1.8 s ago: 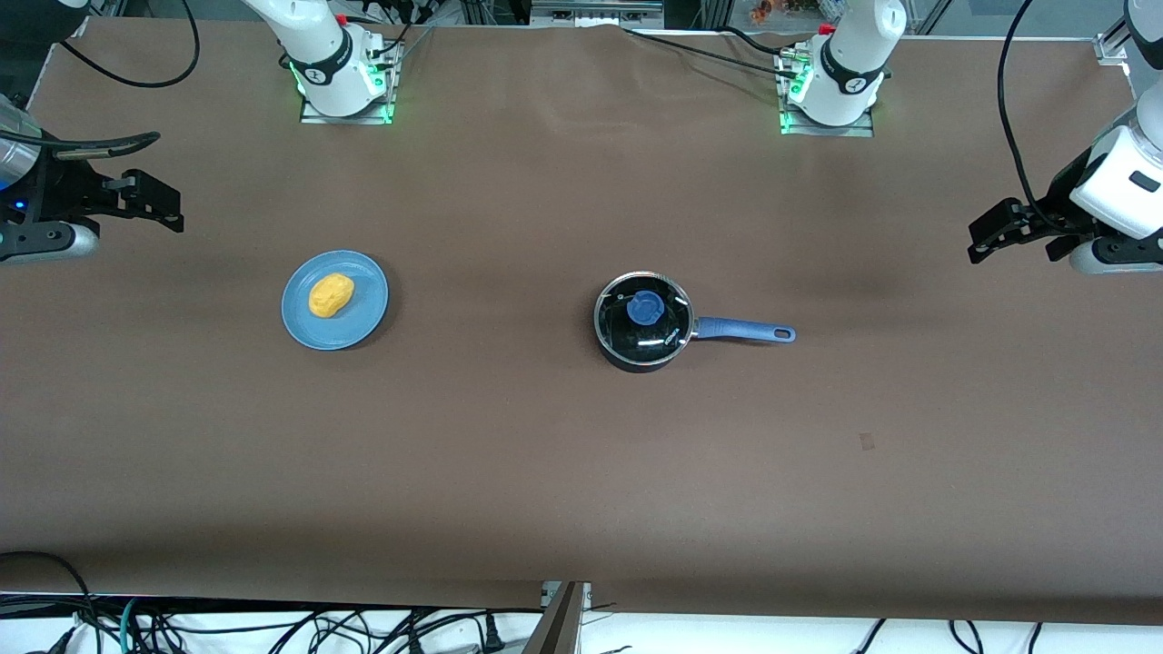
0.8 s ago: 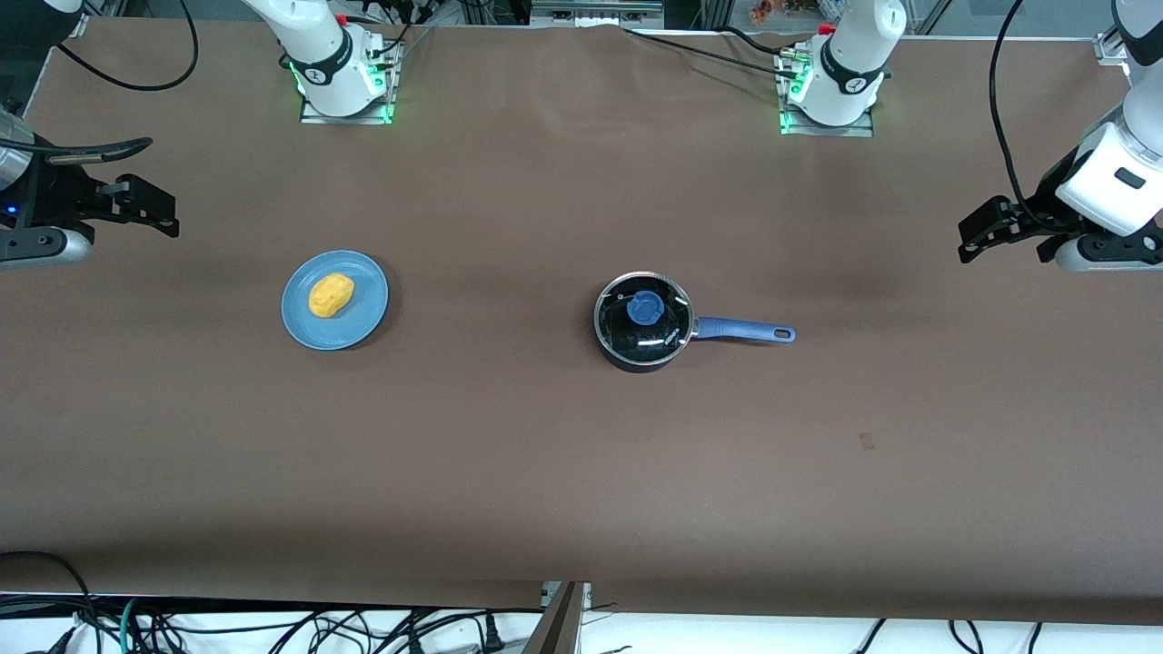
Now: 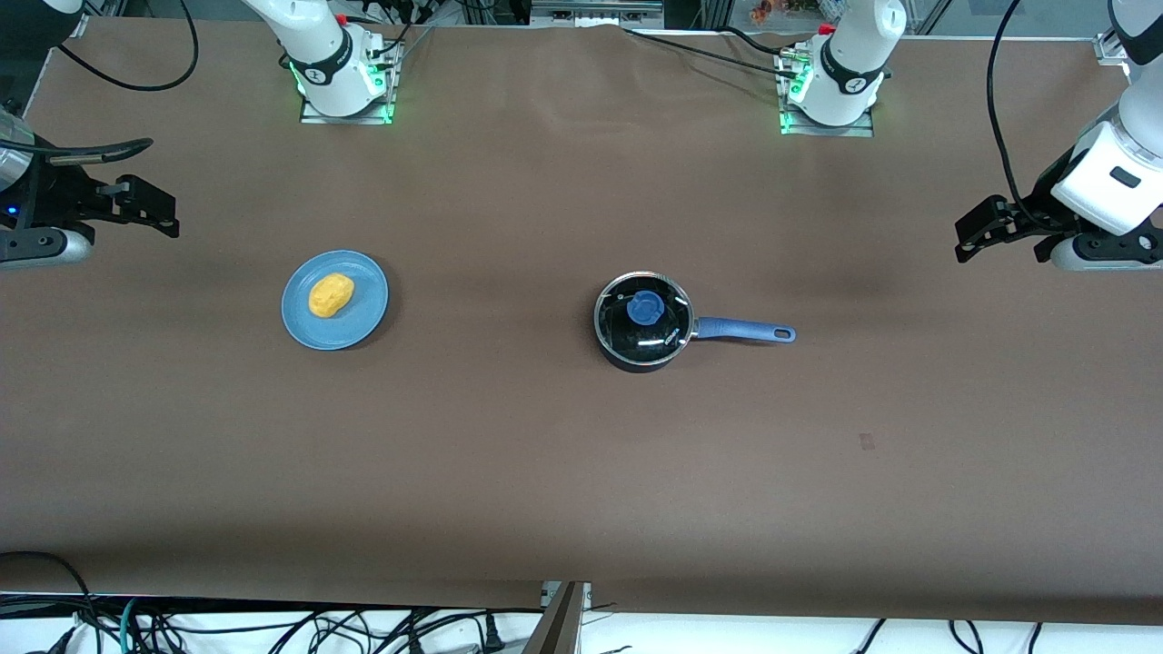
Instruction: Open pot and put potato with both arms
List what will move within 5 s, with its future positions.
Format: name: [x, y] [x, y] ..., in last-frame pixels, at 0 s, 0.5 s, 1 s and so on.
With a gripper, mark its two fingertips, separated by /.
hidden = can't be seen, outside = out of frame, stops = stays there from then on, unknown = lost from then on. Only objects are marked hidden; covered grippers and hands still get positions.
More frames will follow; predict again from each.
robot's left gripper: [960, 256]/[1032, 255] [950, 263]/[1021, 262] [967, 253]/[1041, 251] [931, 252]/[1001, 253] [761, 285]/[821, 284] [663, 305]/[717, 311] [631, 300]/[682, 311] [625, 306]/[675, 318] [626, 312]/[670, 323] stops
robot's right gripper: [97, 237]/[174, 230] [97, 237]/[173, 230] [97, 237]/[173, 231] [102, 243]/[178, 236] [135, 277]/[205, 270] [196, 289]/[254, 298] [262, 281]/[307, 303] [293, 282]/[332, 308] [304, 282]/[341, 308] [312, 280]/[349, 305] [320, 285]/[345, 302]

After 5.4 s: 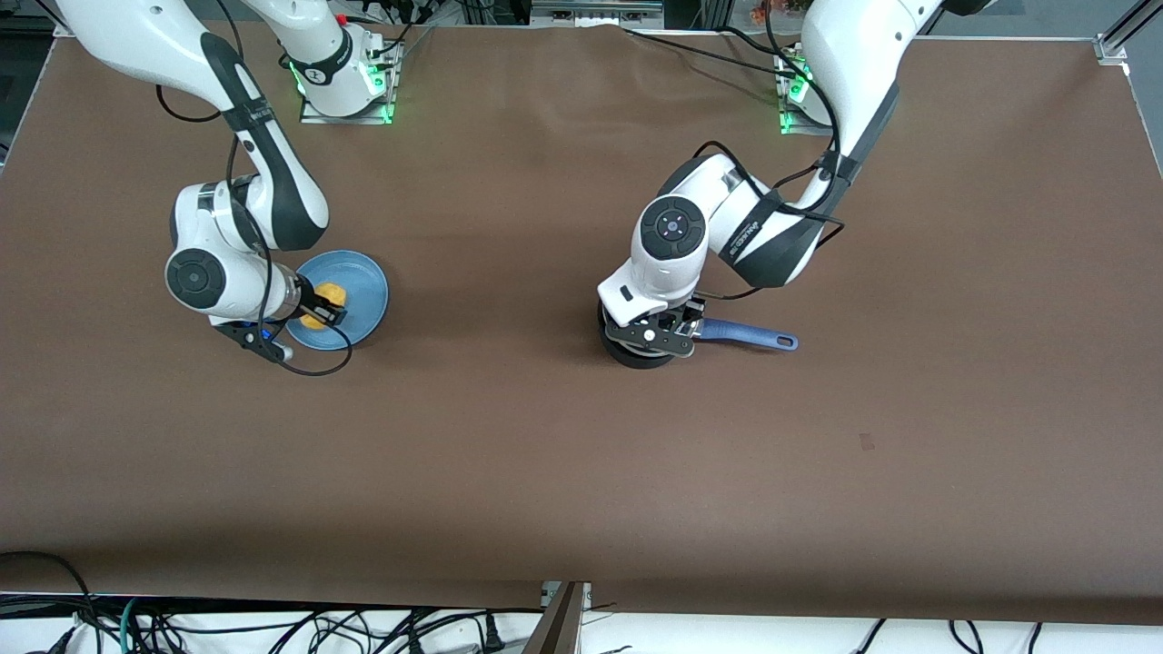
yellow potato: [323, 305] [342, 313] [431, 303] [540, 307] [624, 313] [635, 315] [639, 317] [648, 326] [657, 335] stops
glass lid with blue knob: [649, 311] [677, 304] [773, 313] [832, 318] [873, 322] [884, 326] stops
robot's left gripper: [642, 311]/[669, 317] [666, 297]/[695, 303] [770, 328]/[801, 334] [851, 327]/[882, 331] [874, 326]/[902, 330] [877, 330]/[914, 337] [897, 325]/[951, 335] [940, 310]/[1005, 325] [955, 263]/[1030, 276] [906, 258]/[980, 262] [937, 244]/[1008, 243]
robot's right gripper: [310, 295]/[337, 311] [322, 304]/[352, 319] [414, 294]/[446, 307] [552, 283]/[584, 296] [616, 302]/[644, 315] [630, 300]/[657, 314] [627, 302]/[654, 316] [623, 298]/[661, 317] [580, 309]/[627, 328] [447, 338]/[504, 346] [277, 318]/[343, 312]

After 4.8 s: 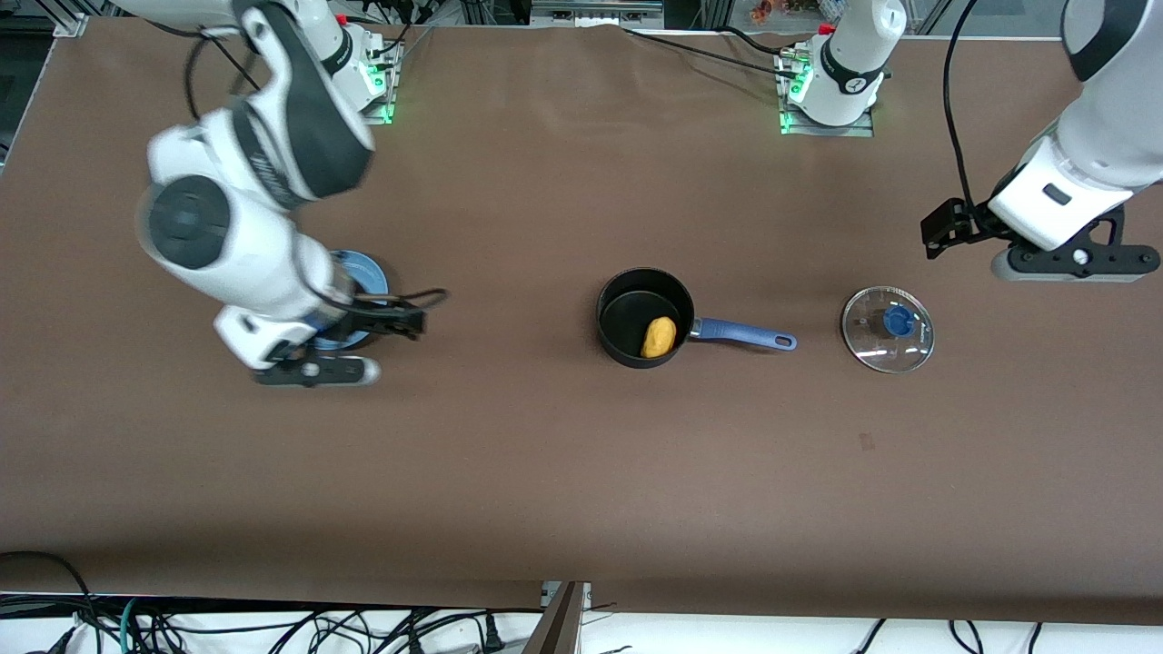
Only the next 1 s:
robot's right gripper: [347, 334]/[409, 333] [198, 302]/[268, 294] [124, 242]/[200, 239]

